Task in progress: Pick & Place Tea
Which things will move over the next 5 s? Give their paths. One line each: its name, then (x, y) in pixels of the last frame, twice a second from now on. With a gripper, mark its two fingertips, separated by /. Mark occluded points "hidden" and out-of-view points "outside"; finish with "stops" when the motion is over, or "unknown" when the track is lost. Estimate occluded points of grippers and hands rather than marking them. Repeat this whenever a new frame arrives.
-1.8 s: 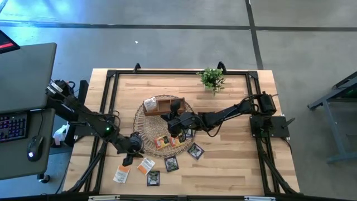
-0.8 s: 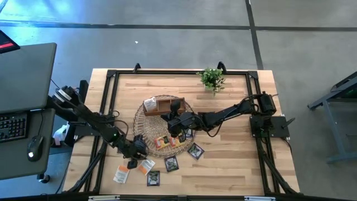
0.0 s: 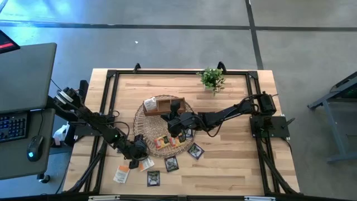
white and orange tea bag: (146, 164) (150, 159) (150, 122) (150, 115) (151, 109) (152, 104) stops
yellow and red tea bag: hidden hidden hidden hidden hidden hidden hidden hidden (171, 139) (198, 127) hidden
robot's left gripper: (148, 156)/(147, 157) (150, 150)/(150, 150) (147, 115)/(147, 115) (147, 99)/(147, 99) (148, 99)/(148, 99) (146, 102)/(150, 105) (135, 123)/(137, 127) (131, 145)/(132, 150) (131, 142)/(133, 147) (133, 141)/(135, 146) (134, 140)/(136, 145)
robot's right gripper: (161, 116)/(161, 115) (160, 117)/(160, 115) (156, 126)/(156, 124) (156, 131)/(156, 129) (156, 131)/(156, 130) (156, 131)/(156, 129) (156, 131)/(156, 130) (157, 135)/(157, 134) (169, 139)/(169, 134) (197, 123)/(198, 117) (210, 116)/(212, 110)

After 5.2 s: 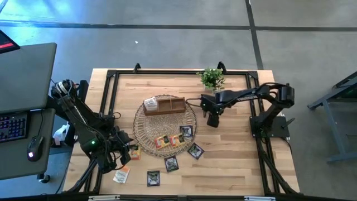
robot's left gripper: (134, 140)/(136, 145) (134, 140)/(136, 145) (134, 140)/(136, 144) (137, 136)/(139, 141) (137, 133)/(139, 138) stops
robot's right gripper: (212, 119)/(214, 113) (211, 121)/(213, 117) (194, 117)/(194, 116) (177, 105)/(177, 105) (162, 97)/(162, 97) (164, 99)/(164, 99) (163, 99)/(164, 96) (158, 127)/(158, 121) (159, 136)/(161, 130) (164, 136)/(166, 132) (163, 131)/(164, 131)

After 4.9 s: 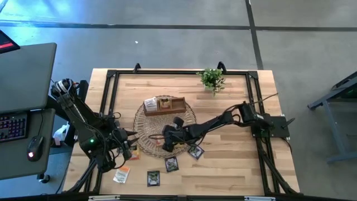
yellow and red tea bag: (163, 142) hidden hidden hidden hidden (166, 105) stops
robot's right gripper: (164, 133)/(165, 133) (163, 111)/(163, 111) (165, 104)/(165, 103) (164, 105)/(164, 105) (163, 102)/(162, 97) (171, 105)/(173, 100) (169, 106)/(172, 102) (170, 108)/(171, 107) (165, 102)/(165, 102) (168, 98)/(168, 98) (168, 100)/(168, 100)

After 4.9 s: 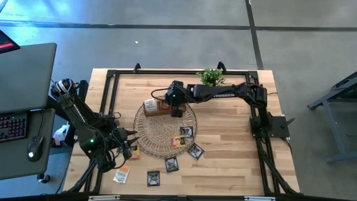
robot's left gripper: (138, 132)/(140, 137) (138, 132)/(140, 137) (137, 136)/(138, 141) (138, 138)/(140, 143) (137, 145)/(138, 150) (140, 137)/(142, 142) stops
robot's right gripper: (169, 100)/(169, 100) (168, 99)/(168, 98) (165, 118)/(165, 115) (172, 135)/(174, 132) (178, 137)/(180, 135) (182, 139)/(184, 137) (183, 140)/(185, 138) (183, 141)/(185, 140) (183, 139)/(183, 138) (181, 137)/(181, 136) (165, 108)/(165, 108)

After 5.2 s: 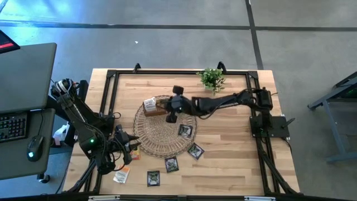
robot's left gripper: (140, 138)/(141, 143) (140, 138)/(141, 143) (140, 138)/(141, 143) (139, 140)/(141, 145) (138, 142)/(140, 147) (135, 147)/(137, 152) stops
robot's right gripper: (164, 102)/(164, 102) (166, 102)/(166, 102) (166, 103)/(166, 100) (157, 125)/(157, 120) (160, 149)/(160, 144) (160, 148)/(160, 143) (159, 147)/(159, 142) (159, 147)/(159, 142) (159, 148)/(159, 143) (157, 152)/(157, 147) (153, 159)/(152, 154)

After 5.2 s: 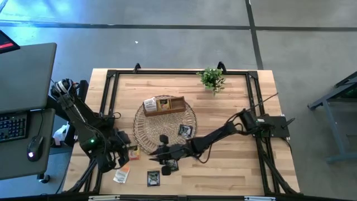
yellow and red tea bag: (134, 152) (134, 153) (135, 157) (135, 160) (136, 162) (137, 163) (138, 165) (141, 166) stops
robot's left gripper: (131, 143)/(133, 147) (130, 142)/(132, 146) (132, 145)/(134, 148) (133, 151)/(135, 154) (135, 155)/(137, 159) (134, 159)/(136, 163) (135, 167)/(135, 167) (138, 163)/(138, 163) (141, 159)/(141, 160) (143, 156)/(143, 156) (145, 156)/(145, 156)
robot's right gripper: (149, 160)/(149, 156) (138, 161)/(138, 161) (139, 158)/(139, 158) (140, 161)/(140, 161) (142, 161)/(142, 161) (141, 158)/(142, 157) (142, 159)/(142, 155) (144, 160)/(145, 157) stops

